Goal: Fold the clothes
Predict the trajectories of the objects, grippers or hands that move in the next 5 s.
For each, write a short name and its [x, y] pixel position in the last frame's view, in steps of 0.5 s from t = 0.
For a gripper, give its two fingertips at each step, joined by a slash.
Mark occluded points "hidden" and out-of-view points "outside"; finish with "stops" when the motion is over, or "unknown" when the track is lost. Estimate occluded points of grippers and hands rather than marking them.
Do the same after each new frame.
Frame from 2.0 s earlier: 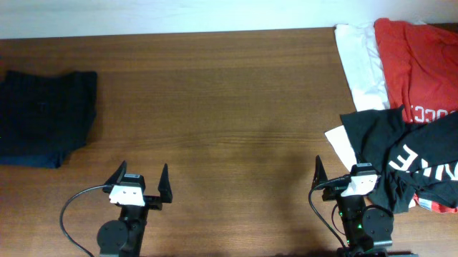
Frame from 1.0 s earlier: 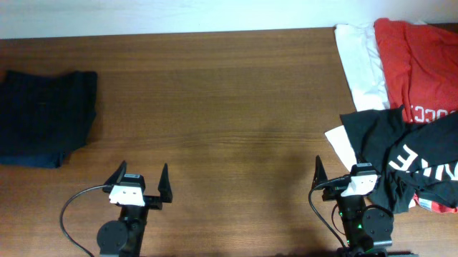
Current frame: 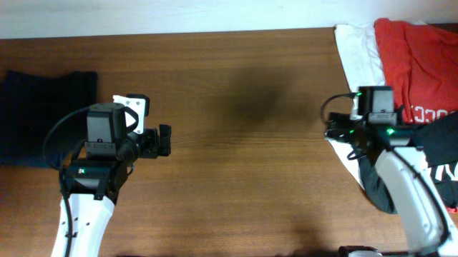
dark Nike T-shirt: [405, 154] [403, 146] [388, 133] [334, 112] [330, 129] [306, 115] [251, 88] [224, 79] [216, 83] [210, 86] [204, 97]
red T-shirt: [422, 104] [419, 106] [416, 107] [410, 110] [405, 114] stops
robot's left gripper: [131, 128]/[169, 130] [130, 122]/[168, 125] [130, 122]/[168, 125] [131, 128]/[169, 130] [194, 141]/[223, 148] [179, 64]/[179, 64] [186, 107]/[212, 95] [208, 107]/[208, 107] [115, 118]/[142, 99] [155, 137]/[183, 123] [161, 143]/[161, 143]
robot's right gripper: [338, 123]/[373, 130] [394, 117]/[407, 125] [390, 57]/[390, 57] [226, 76]/[250, 62] [328, 72]/[368, 74] [354, 74]/[394, 80] [354, 77]/[394, 83] [354, 80]/[394, 86] [354, 80]/[394, 87] [354, 81]/[394, 88] [350, 82]/[389, 89]

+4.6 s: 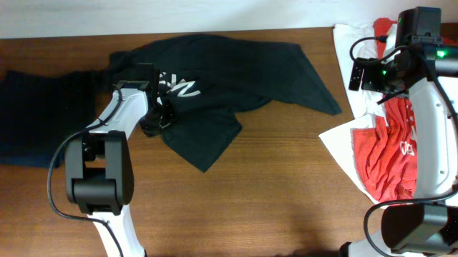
dark Nike T-shirt: [210, 86] [202, 99] [197, 109] [199, 108] [199, 108] [199, 108] [199, 108] [199, 108] [196, 94] [208, 65] [217, 90]
red T-shirt: [403, 116] [407, 116] [411, 116] [414, 116] [414, 116] [422, 113] [424, 117] stops
white garment: [378, 111] [378, 111] [378, 111] [378, 111] [378, 111] [389, 108] stops
robot's left gripper: [162, 132]/[179, 124] [145, 148]/[145, 148] [122, 159]/[122, 159] [122, 163]/[122, 163] [121, 161]/[121, 161] [121, 158]/[121, 158] [121, 158]/[121, 158] [121, 158]/[121, 158] [123, 142]/[123, 142] [25, 1]/[25, 1] [47, 11]/[47, 11]
robot's right gripper: [354, 81]/[394, 88] [339, 86]/[375, 93] [286, 107]/[306, 108] [298, 63]/[319, 64] [313, 120]/[326, 122] [380, 152]/[381, 152] [316, 122]/[333, 127] [311, 118]/[330, 121] [317, 113]/[317, 113] [384, 18]/[384, 18] [382, 27]/[382, 27]

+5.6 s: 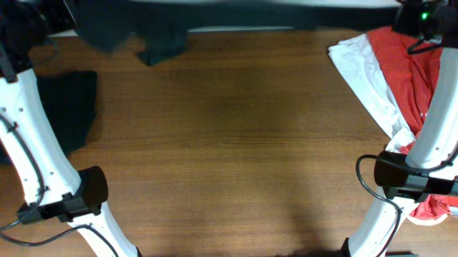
dark Nike T-shirt: [208, 19] [217, 54] [227, 90] [225, 94] [208, 62] [204, 59] [200, 56] [242, 105] [243, 127] [242, 119] [240, 108]
robot's left gripper: [78, 4]/[78, 4] [145, 157]/[145, 157] [112, 172]/[112, 172] [119, 123]/[119, 123] [43, 30]/[43, 30] [94, 6]/[94, 6] [70, 34]/[70, 34] [135, 163]/[135, 163] [135, 194]/[135, 194] [142, 147]/[142, 147] [145, 128]/[145, 128]
robot's right gripper: [404, 22]/[404, 22] [361, 157]/[361, 157] [362, 171]/[363, 171] [351, 117]/[351, 117] [427, 38]/[427, 39] [404, 10]/[404, 10] [410, 48]/[410, 48] [376, 165]/[376, 165] [379, 181]/[379, 181] [369, 146]/[369, 146] [355, 119]/[362, 121]

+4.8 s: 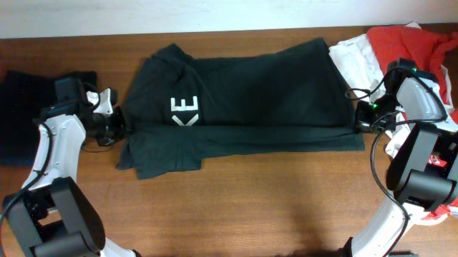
dark Nike T-shirt: [240, 108] [240, 108] [239, 107] [239, 103] [240, 101] [240, 101] [240, 101] [240, 101] [239, 101] [237, 108] [233, 134]
robot's left gripper: [138, 128]/[138, 128] [144, 131]/[144, 131] [144, 132]/[144, 132] [149, 118]/[149, 118] [165, 107]/[178, 101] [196, 137]/[196, 137] [210, 128]/[219, 130] [209, 122]/[209, 122] [155, 125]/[175, 123] [129, 145]/[152, 137] [129, 183]/[129, 183]
robot's right gripper: [359, 131]/[359, 131] [351, 119]/[364, 123] [355, 114]/[355, 114] [347, 127]/[350, 129] [347, 129]/[349, 130] [346, 130]/[349, 131] [346, 130]/[349, 132] [346, 130]/[349, 132] [347, 134]/[350, 135] [345, 129]/[358, 133] [350, 175]/[351, 175]

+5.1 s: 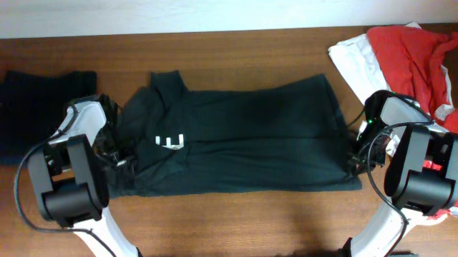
dark Nike T-shirt: [233, 139] [233, 139] [233, 139] [233, 139] [233, 138] [233, 144] [234, 152] [235, 159] stops
robot's left gripper: [115, 184]/[134, 176] [144, 76]/[165, 71] [162, 67]/[162, 67] [171, 87]/[171, 87] [175, 90]/[175, 90] [174, 93]/[174, 93] [146, 130]/[146, 130] [145, 151]/[145, 151] [149, 160]/[149, 160] [150, 159]/[150, 159] [148, 133]/[171, 129]
robot's right gripper: [347, 170]/[355, 173] [357, 123]/[373, 129] [357, 122]/[373, 127] [326, 78]/[342, 80] [321, 76]/[321, 76] [334, 80]/[334, 80] [357, 116]/[357, 116] [349, 160]/[349, 160] [345, 178]/[348, 179] [362, 141]/[374, 143] [357, 135]/[370, 138]

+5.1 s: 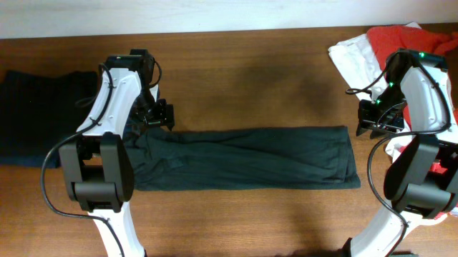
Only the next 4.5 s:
dark Nike T-shirt: [235, 159] [235, 159] [240, 161] [240, 161] [227, 157] [222, 156] [219, 156] [215, 154] [211, 152] [208, 153]
robot's left gripper: [142, 134]/[171, 130] [147, 133]/[166, 130] [174, 169]/[174, 169] [159, 154]/[159, 154] [167, 152]/[180, 149] [118, 142]/[137, 133] [114, 144]/[136, 135] [113, 145]/[137, 135] stops
robot's right gripper: [357, 135]/[370, 137] [356, 134]/[371, 137] [356, 134]/[370, 137] [356, 134]/[370, 137] [356, 134]/[370, 138] [355, 134]/[372, 138] [329, 158]/[347, 162] [345, 130]/[345, 130] [249, 137]/[249, 137] [239, 147]/[251, 143]

